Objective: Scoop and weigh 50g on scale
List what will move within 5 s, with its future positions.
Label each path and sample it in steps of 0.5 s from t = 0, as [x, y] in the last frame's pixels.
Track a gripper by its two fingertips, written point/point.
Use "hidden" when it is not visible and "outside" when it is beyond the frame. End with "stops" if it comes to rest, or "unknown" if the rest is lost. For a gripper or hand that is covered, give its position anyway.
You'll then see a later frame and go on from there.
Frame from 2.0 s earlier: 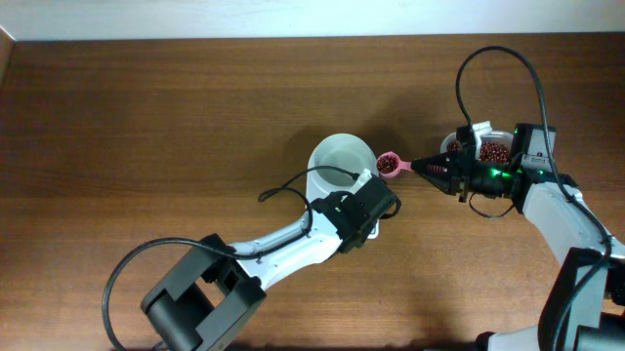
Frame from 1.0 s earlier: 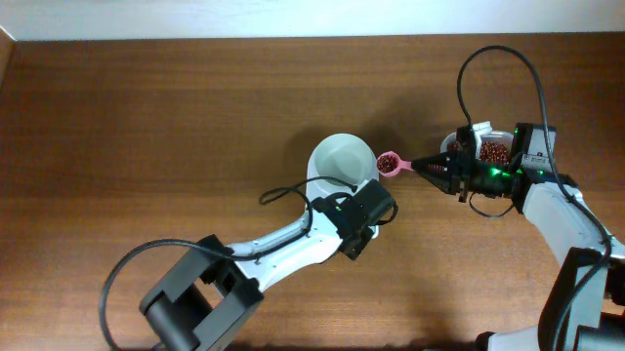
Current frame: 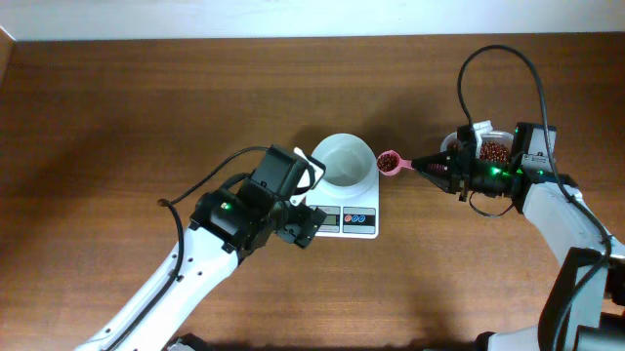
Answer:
robot's left gripper: [272, 189]/[314, 218] [276, 191]/[318, 221] [328, 203]/[328, 203] [348, 214]/[348, 214] [349, 217]/[349, 217] [351, 216]/[351, 216] [357, 199]/[357, 199] [359, 222]/[359, 222] [350, 214]/[350, 214] stops

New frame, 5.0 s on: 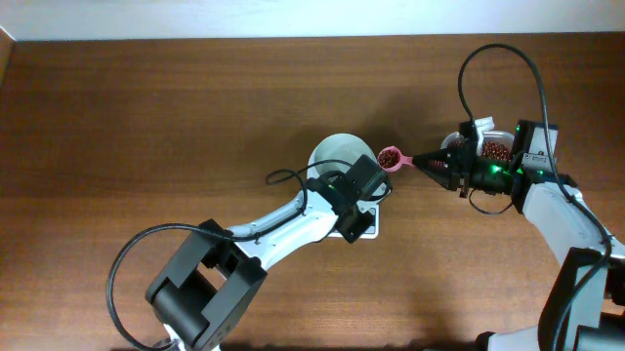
pink measuring scoop: [401, 160] [401, 160] [401, 160] [401, 160] [401, 160] [401, 160] [401, 160] [401, 160] [403, 154] [398, 146] [380, 148]
robot's left gripper: [352, 216]/[352, 216] [350, 213]/[350, 213] [352, 216]/[352, 216] [348, 221]/[348, 221] [299, 179]/[315, 191] [255, 183]/[297, 215] [267, 188]/[297, 229] [264, 184]/[296, 224] stops
robot's right gripper: [415, 160]/[415, 160] [415, 160]/[415, 160] [415, 160]/[415, 160] [415, 160]/[415, 160] [415, 160]/[415, 160] [415, 160]/[415, 160] [415, 160]/[415, 160] [415, 160]/[415, 160] [416, 155]/[416, 156] [419, 145]/[419, 145] [390, 151]/[390, 152]

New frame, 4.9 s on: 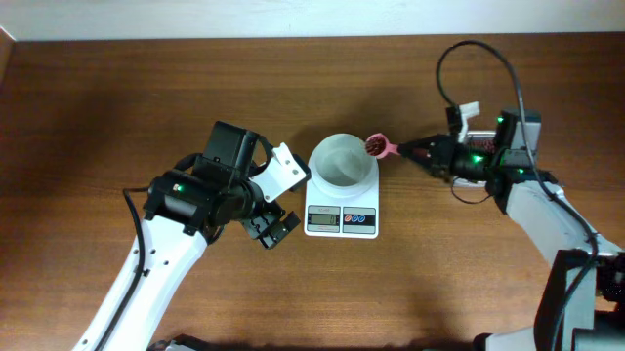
pink measuring scoop: [386, 148] [361, 149] [360, 146] [358, 148] [355, 146] [359, 143] [351, 143] [341, 149] [354, 138] [380, 123] [415, 106]
robot's right gripper: [399, 149]/[399, 149] [369, 150]/[369, 150] [371, 148]/[372, 148] [370, 151]/[370, 151] [368, 149]/[368, 149] [366, 152]/[366, 152] [364, 150]/[364, 149] [352, 155]/[353, 155] [362, 152]/[362, 152] [384, 138]/[385, 138] [453, 127]/[453, 127]

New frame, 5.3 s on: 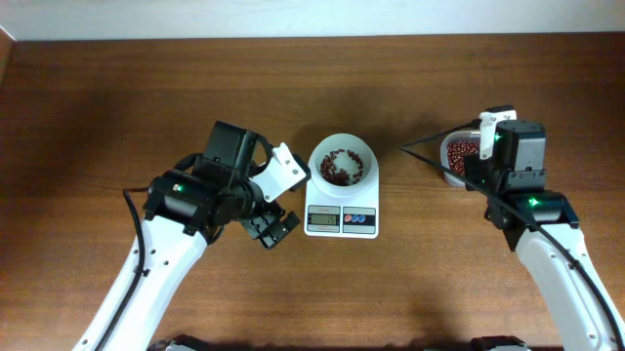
pink measuring scoop: hidden hidden hidden hidden [479, 169] [478, 170] [478, 169] [477, 168] [485, 162] [492, 152] [456, 144]
robot's right gripper: [486, 149]/[487, 149] [513, 144]/[514, 144] [495, 160]/[496, 160] [499, 168]/[499, 168] [485, 167]/[486, 167] [482, 168]/[482, 168] [476, 169]/[476, 169] [476, 166]/[476, 166] [497, 161]/[497, 162] [505, 154]/[505, 154] [469, 146]/[469, 146]

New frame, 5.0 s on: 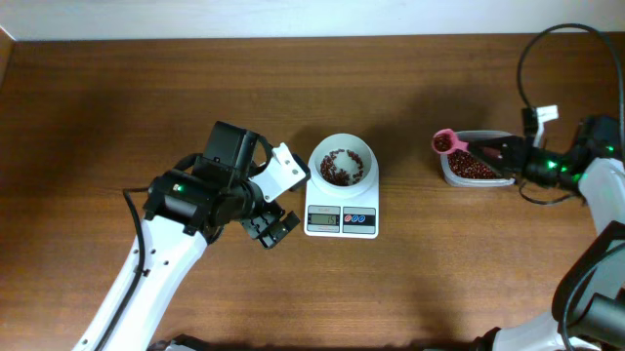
pink measuring scoop: [456, 144] [412, 154] [385, 160] [377, 158] [364, 152] [356, 150] [352, 151] stops
robot's right gripper: [469, 146]/[469, 146] [415, 154]/[415, 154] [398, 159]/[398, 159] [389, 157]/[389, 157] [384, 149]/[384, 149] [371, 147]/[372, 147] [371, 149]/[371, 149] [373, 147]/[373, 147] [362, 142]/[362, 142] [354, 154]/[354, 154] [360, 149]/[360, 149]

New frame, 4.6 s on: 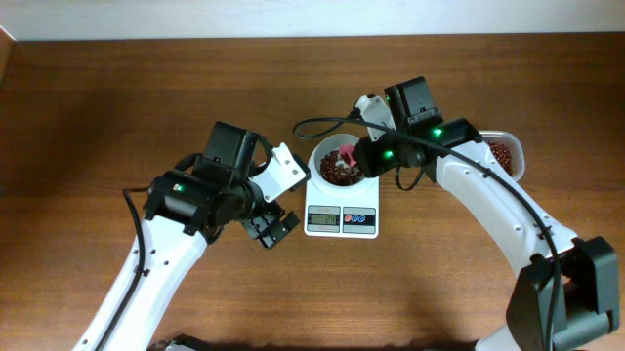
pink measuring scoop: [350, 154] [351, 150] [398, 144] [486, 136] [501, 145] [503, 149] [487, 149] [476, 152] [485, 153] [494, 153] [494, 149]
robot's right gripper: [356, 154]/[356, 154] [357, 150]/[357, 149] [368, 124]/[368, 124] [489, 132]/[490, 132] [509, 134]/[509, 134] [503, 143]/[503, 143] [488, 141]/[488, 141] [472, 147]/[472, 147] [468, 155]/[469, 155] [501, 153]/[501, 153] [504, 147]/[504, 147]

